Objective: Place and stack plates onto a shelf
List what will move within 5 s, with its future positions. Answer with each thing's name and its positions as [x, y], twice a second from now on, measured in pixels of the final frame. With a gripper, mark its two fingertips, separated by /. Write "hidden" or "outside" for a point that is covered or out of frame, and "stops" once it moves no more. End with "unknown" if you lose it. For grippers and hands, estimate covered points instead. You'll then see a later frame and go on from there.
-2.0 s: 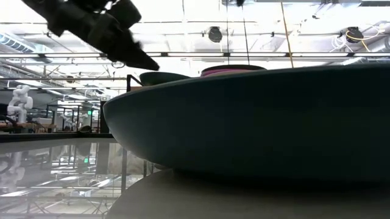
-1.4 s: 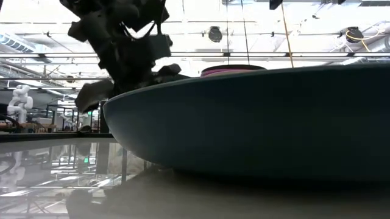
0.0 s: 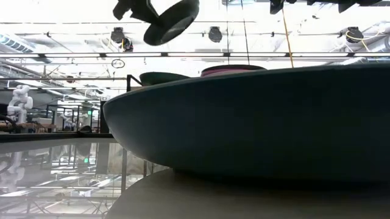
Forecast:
dark gray plate: [172, 21] [168, 59] [170, 69] [171, 74] [171, 74] [171, 74] hidden hidden hidden hidden [171, 74]
teal plate: [266, 123] [266, 123] [266, 123] [266, 123] [266, 123] [266, 121] [268, 112] [271, 103] [263, 86] [219, 36] [183, 26]
robot's left gripper: [163, 24]/[163, 24] [160, 58]/[160, 58] [159, 65]/[157, 68] [139, 31]/[139, 31] [124, 4]/[125, 0] [131, 15]/[131, 10] [130, 26]/[131, 22] [130, 27]/[131, 22] [130, 30]/[130, 25] [130, 28]/[130, 23] [113, 14]/[113, 9]
robot's right gripper: outside outside outside outside [246, 20]/[241, 25] [256, 74]/[249, 81] [254, 118]/[248, 124] [235, 104]/[231, 109] [250, 138]/[246, 141] [206, 40]/[206, 40] [198, 16]/[198, 16]

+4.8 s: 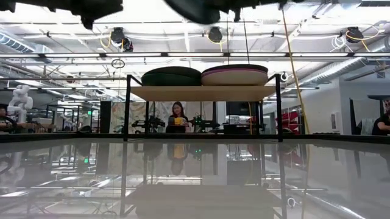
teal plate: [192, 5] [171, 56] [171, 65] [171, 73] [172, 76] stops
light pink plate: hidden hidden hidden hidden hidden hidden hidden hidden hidden [114, 25] [172, 40]
robot's left gripper: [124, 9]/[124, 2] [108, 27]/[108, 23] [109, 30]/[109, 26] [111, 31]/[111, 27] [109, 70]/[104, 66] [43, 100]/[28, 91] [12, 93]/outside outside outside [145, 25]/[145, 25] [160, 43]/[160, 43]
robot's right gripper: [206, 5]/[206, 5] [188, 53]/[188, 53] [186, 74]/[186, 75] [195, 38]/[199, 44] outside outside outside outside outside outside outside

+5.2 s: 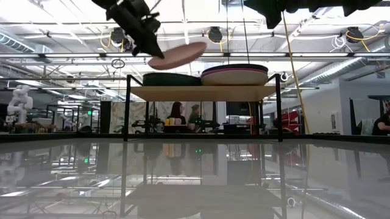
light pink plate: [177, 56] [175, 62] [174, 69] [172, 75] stops
robot's left gripper: [163, 57]/[163, 57] [159, 67]/[159, 67] [158, 61]/[162, 57] [134, 16]/[137, 12] [108, 12]/[108, 9] [106, 37]/[106, 34] [107, 42]/[106, 38] [108, 64]/[108, 64] [105, 79]/[105, 79] stops
robot's right gripper: outside/[245, 2] outside/[245, 2] outside/[245, 2] outside [297, 11]/[291, 18] [294, 18]/[294, 18] [298, 36]/[298, 36] [296, 52]/[296, 52] [294, 68]/[294, 68] stops

